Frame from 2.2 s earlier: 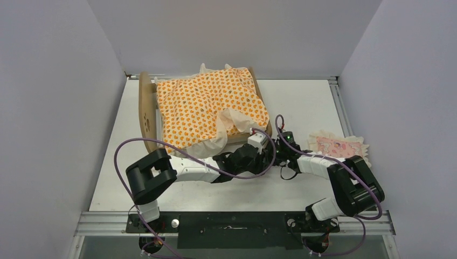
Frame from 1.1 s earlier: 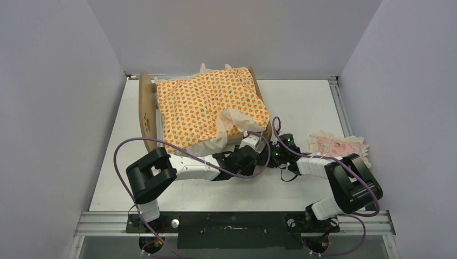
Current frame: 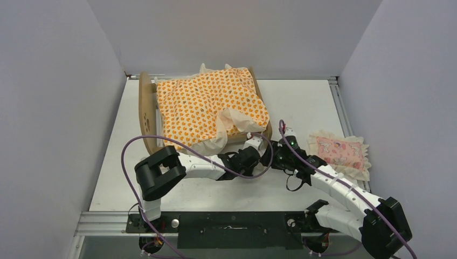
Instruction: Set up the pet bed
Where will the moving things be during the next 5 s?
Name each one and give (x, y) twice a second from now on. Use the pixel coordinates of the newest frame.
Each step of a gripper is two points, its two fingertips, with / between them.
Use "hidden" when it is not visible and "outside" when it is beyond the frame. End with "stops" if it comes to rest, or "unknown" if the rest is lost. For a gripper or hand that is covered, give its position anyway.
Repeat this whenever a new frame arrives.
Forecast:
robot's left gripper: (251, 168)/(252, 168) (250, 170)/(251, 170) (244, 157)/(245, 157) (232, 163)/(233, 164) (245, 177)/(246, 178) (250, 176)/(251, 176) (249, 181)/(250, 181) (217, 192)/(218, 192) (223, 192)/(224, 192) (220, 193)/(231, 196) (194, 161)/(214, 162)
robot's right gripper: (260, 160)/(268, 162) (259, 172)/(265, 173) (278, 166)/(280, 166) (286, 134)/(289, 135) (294, 112)/(296, 112) (290, 97)/(292, 97) (291, 92)/(293, 92) (298, 107)/(300, 108) (301, 97)/(303, 98) (297, 110)/(303, 113) (267, 118)/(278, 118)

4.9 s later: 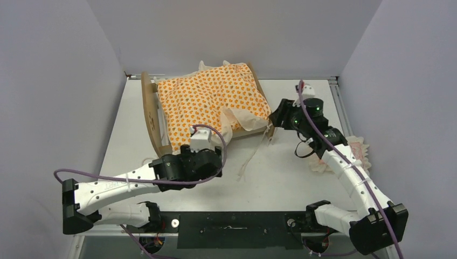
wooden pet bed frame: (207, 109) (207, 109) (207, 109) (207, 109) (207, 109) (207, 109) (207, 109) (213, 108) (228, 110) (233, 112) (233, 112)
orange patterned mattress with cream ruffle and ties: (212, 108) (212, 108) (212, 108) (212, 108) (213, 109) (213, 109) (213, 109) (219, 107) (234, 107) (239, 107) (239, 107)
robot's left gripper: (198, 162)/(219, 164) (186, 156)/(206, 154) (191, 155)/(208, 152) (199, 151)/(200, 150) (180, 147)/(181, 147) (171, 157)/(189, 154) (139, 140)/(162, 135) (157, 135)/(159, 135) (193, 145)/(199, 144) (194, 146)/(214, 146) (168, 153)/(191, 153)
robot's right gripper: (271, 116)/(282, 117) (248, 124)/(259, 121) (252, 126)/(258, 126) (272, 132)/(274, 133) (285, 132)/(287, 132) (277, 130)/(288, 130) (248, 131)/(264, 127) (224, 159)/(238, 150) (220, 168)/(234, 161) (218, 178)/(226, 176) (202, 172)/(209, 171)

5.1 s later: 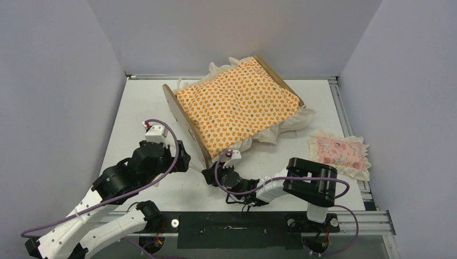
robot's left gripper: (167, 155)/(189, 156) (169, 158)/(191, 159) (169, 159)/(192, 161) (169, 158)/(192, 159) (170, 161)/(192, 162) (171, 163)/(193, 164) (171, 163)/(193, 164) (170, 162)/(192, 162) stops
robot's right gripper: (202, 171)/(209, 170) (207, 168)/(209, 168) (225, 159)/(227, 159) (248, 142)/(255, 141) (229, 178)/(238, 173) (228, 175)/(237, 171) (235, 176)/(237, 175) (224, 148)/(226, 147) (217, 125)/(219, 124) (204, 123)/(206, 122) (202, 139)/(204, 137)

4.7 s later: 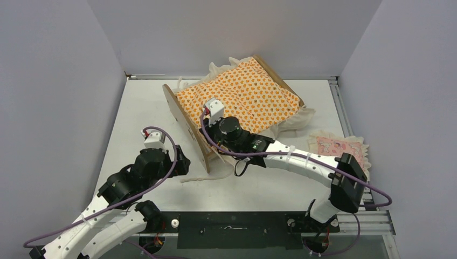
robot's left gripper: (167, 163)/(189, 161) (167, 163)/(189, 161) (169, 162)/(191, 160) (170, 161)/(192, 159) (172, 160)/(193, 157) (173, 158)/(194, 156) (172, 156)/(193, 153) (172, 156)/(194, 153) (173, 156)/(194, 153) (182, 145)/(203, 141) (186, 132)/(189, 131)
robot's right gripper: (200, 129)/(202, 128) (201, 143)/(208, 138) (215, 160)/(222, 152) (214, 172)/(219, 164) (210, 161)/(212, 159) (216, 169)/(219, 162) (212, 172)/(215, 164) (212, 168)/(213, 166) (204, 143)/(205, 141) (211, 150)/(216, 141) (217, 163)/(225, 151)

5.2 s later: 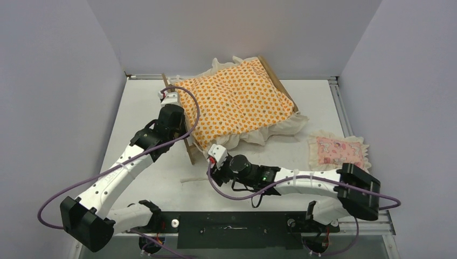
wooden pet bed frame: (230, 107) (231, 103) (232, 102) (233, 102) (240, 101) (245, 101) stops
orange patterned mattress with cream ruffle and ties: (236, 104) (238, 101) (239, 100) (240, 99) (245, 99) (250, 99) stops
robot's left gripper: (181, 128)/(185, 128) (181, 122)/(185, 121) (181, 120)/(185, 120) (182, 120)/(186, 120) (190, 117)/(194, 117) (178, 128)/(195, 126) (167, 156)/(185, 153) (174, 163)/(191, 159) (191, 168)/(207, 166) (198, 172)/(210, 169) (205, 170)/(205, 170)
robot's right gripper: (208, 173)/(214, 161) (197, 167)/(203, 158) (195, 159)/(200, 152) (196, 168)/(197, 166) (193, 189)/(194, 186) (209, 180)/(214, 169) (208, 181)/(210, 171) (208, 184)/(208, 182) (217, 192)/(217, 189) (219, 193)/(219, 191) (219, 189)/(219, 187)

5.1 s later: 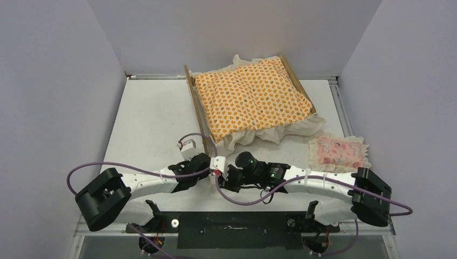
robot's left gripper: (205, 170)/(205, 170) (201, 184)/(202, 183) (185, 186)/(192, 182) (182, 181)/(192, 176) (189, 170)/(200, 165) (196, 169)/(207, 164) (201, 171)/(210, 168) (207, 168)/(213, 166) (208, 168)/(209, 168) stops
robot's right gripper: (217, 186)/(218, 183) (210, 159)/(210, 157) (200, 168)/(201, 165) (210, 178)/(217, 168) (210, 196)/(217, 187) (218, 196)/(219, 194) (217, 200)/(218, 198) (217, 201)/(218, 199) (222, 183)/(223, 181) (208, 157)/(210, 156) (205, 166)/(206, 165)

